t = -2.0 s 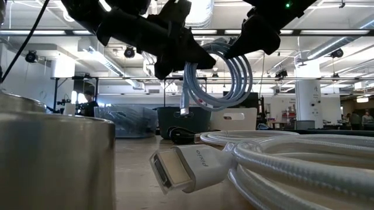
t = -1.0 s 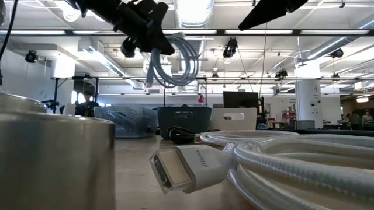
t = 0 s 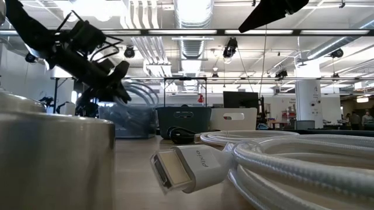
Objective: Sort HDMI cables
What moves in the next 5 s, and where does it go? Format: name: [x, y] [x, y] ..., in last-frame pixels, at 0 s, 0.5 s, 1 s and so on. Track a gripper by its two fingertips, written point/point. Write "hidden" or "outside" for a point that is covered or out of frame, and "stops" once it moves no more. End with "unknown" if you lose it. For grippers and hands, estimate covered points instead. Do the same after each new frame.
light blue coiled cable: [136, 106] [135, 106] [134, 108] [136, 109] [130, 113] [128, 114] stops
robot's left gripper: [125, 100]/[128, 98] [122, 102]/[126, 100] [121, 102]/[127, 99] [124, 94]/[133, 91] [114, 101]/[123, 100] [105, 100]/[114, 100] [108, 87]/[117, 87] [142, 65]/[147, 59] [143, 71]/[147, 63] stops
robot's right gripper: [240, 31]/[241, 31] [240, 31]/[241, 31] [240, 31]/[241, 31] [240, 31]/[241, 31] [241, 33]/[241, 32] [241, 32]/[241, 32] [241, 32]/[241, 32] [242, 38]/[243, 38] [240, 59]/[238, 58] [208, 106]/[206, 99] [186, 134]/[184, 125]

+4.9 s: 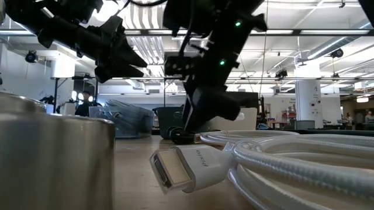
black bundled cable: [192, 135] [192, 135] [207, 127] [194, 74] [177, 79] [174, 98] [179, 106] hidden hidden hidden hidden
robot's left gripper: [142, 73]/[146, 64] [142, 73]/[146, 65] [142, 73]/[146, 65] [142, 73]/[146, 65] [142, 73]/[146, 65] [143, 75]/[147, 67] [143, 74]/[147, 67] [143, 75]/[147, 67] [143, 75]/[147, 67] [148, 62]/[153, 51] [113, 63]/[119, 59]
robot's right gripper: [188, 131]/[185, 122] [186, 144]/[184, 137] [195, 129]/[194, 128] [189, 71]/[187, 70] [167, 80]/[165, 78] [164, 102]/[163, 99] [172, 105]/[172, 100] [179, 100]/[179, 93] [210, 73]/[211, 70] [244, 37]/[233, 44] [265, 35]/[255, 45]

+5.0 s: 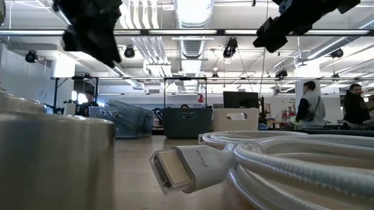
black loosely coiled cable: hidden hidden hidden hidden hidden hidden [117, 72] [172, 64] [178, 74] [188, 104] [187, 114]
robot's left gripper: [113, 63]/[119, 59] outside outside outside outside [37, 108]/[38, 108] [127, 77]/[127, 77] [171, 64]/[171, 64] [177, 73]/[177, 73] [183, 104]/[183, 104] [182, 106]/[187, 105]
robot's right gripper: [265, 35]/[255, 45] [274, 38]/[263, 48] [279, 46]/[267, 52] [279, 46]/[267, 52] [278, 46]/[267, 52] [278, 45]/[267, 53] [277, 46]/[268, 53] [277, 46]/[268, 53] [277, 46]/[267, 53] [278, 49]/[269, 55] [279, 50]/[270, 57]

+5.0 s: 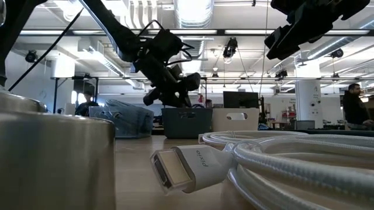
black cable with red strap: hidden hidden hidden hidden hidden hidden hidden hidden hidden [270, 58] [219, 62]
robot's left gripper: [182, 106]/[187, 105] [190, 104]/[195, 102] [203, 73]/[208, 70] [199, 74]/[204, 72] [198, 75]/[203, 73] [200, 72]/[205, 70] [204, 66]/[208, 64] [206, 62]/[210, 60] stops
robot's right gripper: [279, 50]/[270, 57] [281, 55]/[273, 63] [270, 53]/[267, 59] outside outside outside outside outside [372, 108]/[372, 108] [261, 40]/[261, 40] [207, 36]/[207, 36]

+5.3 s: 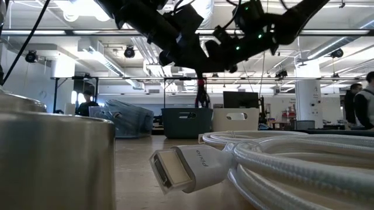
black cable with red strap: [201, 86] [191, 101] hidden hidden hidden hidden hidden hidden hidden hidden hidden
white coiled cable: [254, 140] [254, 140] [254, 140] [254, 140] [254, 140] [254, 140] [254, 140] [255, 140] [261, 141] [264, 139] [266, 108]
robot's right gripper: [196, 71]/[197, 71] [184, 89]/[185, 89] [182, 86]/[185, 87] [205, 95]/[207, 96] [220, 72]/[222, 74] [269, 97]/[266, 100] [290, 105]/[284, 108] [294, 133]/[288, 135] [298, 154]/[290, 155] [294, 150]/[293, 150] [278, 100]/[277, 100]

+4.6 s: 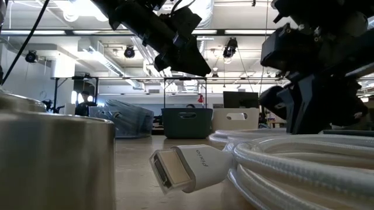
white coiled cable: [264, 139] [266, 100] [264, 37] [246, 65] [228, 93] [221, 105] [222, 107] [223, 108] [226, 112] [231, 118] [234, 121]
robot's right gripper: [293, 145]/[293, 145] [279, 93]/[279, 93] [257, 35]/[257, 35] [233, 54]/[233, 54] [218, 80]/[218, 80] [218, 97]/[219, 97] [225, 106]/[225, 106] [222, 102]/[222, 102] [222, 102]/[223, 102] [222, 102]/[224, 104] [231, 67]/[231, 73]

